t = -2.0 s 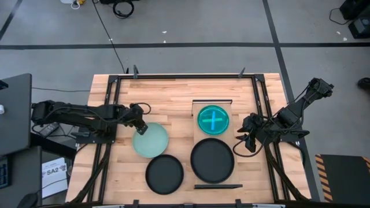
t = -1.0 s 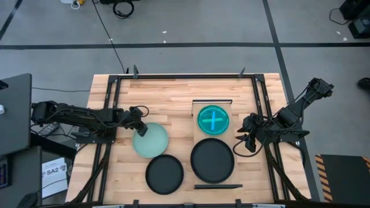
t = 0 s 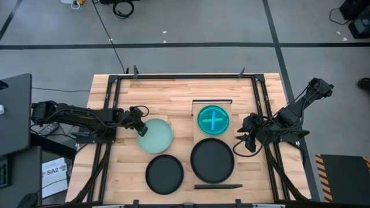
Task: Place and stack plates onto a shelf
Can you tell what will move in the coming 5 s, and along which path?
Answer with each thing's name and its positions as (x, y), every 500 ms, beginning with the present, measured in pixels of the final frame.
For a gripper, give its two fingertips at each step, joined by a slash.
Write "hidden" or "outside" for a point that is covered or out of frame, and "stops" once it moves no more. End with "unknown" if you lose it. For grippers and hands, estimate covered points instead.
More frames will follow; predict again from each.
mint green plate: (154, 136) (156, 128) (157, 121) (160, 112) (165, 102) (170, 94) (176, 95) (178, 94) (179, 94) (180, 92) (185, 89)
robot's left gripper: (145, 124)/(145, 125) (148, 119)/(148, 119) (147, 110)/(147, 110) (148, 95)/(148, 96) (152, 87)/(152, 87) (153, 83)/(153, 83) (159, 85)/(159, 85) (161, 84)/(161, 84) (161, 84)/(161, 85) (161, 85)/(162, 85) (162, 86)/(165, 89)
robot's right gripper: (236, 138)/(238, 132) (237, 139)/(238, 133) (236, 139)/(237, 133) (232, 115)/(234, 109) (226, 87)/(228, 83) (202, 90)/(205, 86) (195, 90)/(199, 87) (195, 90)/(199, 86) (195, 88)/(197, 87) stops

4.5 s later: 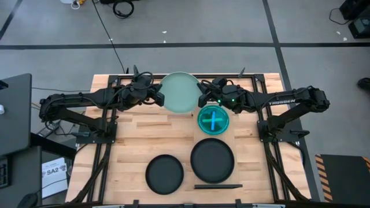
mint green plate: (180, 92) (185, 89) (190, 86) (204, 96) (214, 125) (215, 153) (215, 160) stops
robot's left gripper: (161, 85)/(162, 85) (162, 86)/(165, 89) (163, 89)/(168, 93) (161, 91)/(165, 96) (161, 94)/(165, 99) (161, 94)/(165, 99) (161, 94)/(165, 99) (161, 94)/(165, 99) (161, 94)/(165, 99) (161, 95)/(165, 99) (157, 118)/(160, 123)
robot's right gripper: (197, 85)/(198, 85) (197, 86)/(197, 85) (205, 78)/(205, 78) (219, 75)/(219, 75) (223, 110)/(224, 110) (220, 136)/(220, 136) (219, 141)/(219, 140) (219, 141)/(220, 140) (219, 143)/(220, 138) stops

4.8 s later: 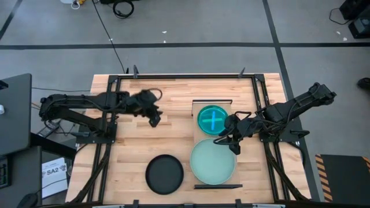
small black plate: (164, 174) (164, 174) (164, 174) (164, 174) (164, 174) (164, 174) (162, 174) (162, 176) (159, 174) (158, 164) (156, 153)
robot's left gripper: (159, 107)/(163, 112) (152, 132)/(156, 136) (152, 150)/(154, 154) (149, 158)/(152, 163) (149, 159)/(153, 163) (150, 160)/(153, 164) (150, 161)/(151, 163) (151, 163)/(151, 163) (150, 162)/(150, 162) (146, 158)/(146, 158) (144, 146)/(144, 146)

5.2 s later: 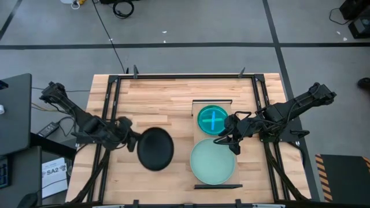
small black plate: (156, 149) (158, 125) (160, 102) (168, 99) (172, 99) (175, 98) (177, 98) (188, 97) (200, 97) (209, 113) (211, 147)
robot's left gripper: (144, 137)/(144, 137) (143, 117)/(143, 117) (143, 100)/(144, 100) (151, 96)/(151, 96) (155, 98)/(155, 98) (156, 97)/(157, 98) (158, 99)/(159, 100) (160, 102)/(163, 104) (165, 110)/(167, 114) (165, 111)/(167, 116) (155, 106)/(157, 111)
robot's right gripper: (218, 143)/(219, 136) (211, 135)/(212, 129) (201, 101)/(204, 95) (191, 99)/(194, 93) (189, 95)/(194, 89) (190, 93)/(193, 89) (192, 89)/(193, 89) (195, 83)/(196, 83) (215, 67)/(215, 67) (219, 99)/(219, 99) (214, 129)/(214, 129)

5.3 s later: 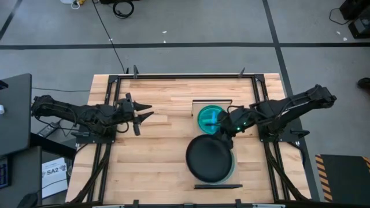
small black plate: (209, 158) (214, 161) (216, 163) (218, 163) (216, 159) stops
robot's left gripper: (152, 106)/(154, 112) (152, 107)/(154, 113) (152, 107)/(154, 113) (152, 107)/(154, 113) (152, 107)/(154, 113) (152, 107)/(154, 113) (152, 107)/(154, 113) (146, 103)/(147, 109) (137, 107)/(138, 113) (140, 110)/(141, 116) (135, 106)/(137, 111)
robot's right gripper: (212, 139)/(212, 138) (217, 143)/(217, 143) (222, 147)/(222, 146) (221, 142)/(221, 142) (219, 141)/(219, 139) (217, 142)/(218, 138) (216, 132)/(217, 127) (232, 122)/(232, 118) (250, 114)/(249, 112) (256, 115)/(255, 113) (253, 118)/(252, 116)

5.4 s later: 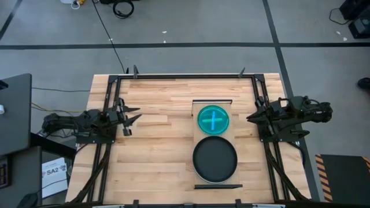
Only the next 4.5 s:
robot's right gripper: (247, 120)/(246, 119) (241, 125)/(240, 123) (235, 121)/(235, 119) (232, 113)/(232, 112) (231, 115)/(231, 113) (229, 115)/(229, 114) (229, 112)/(230, 111) stops

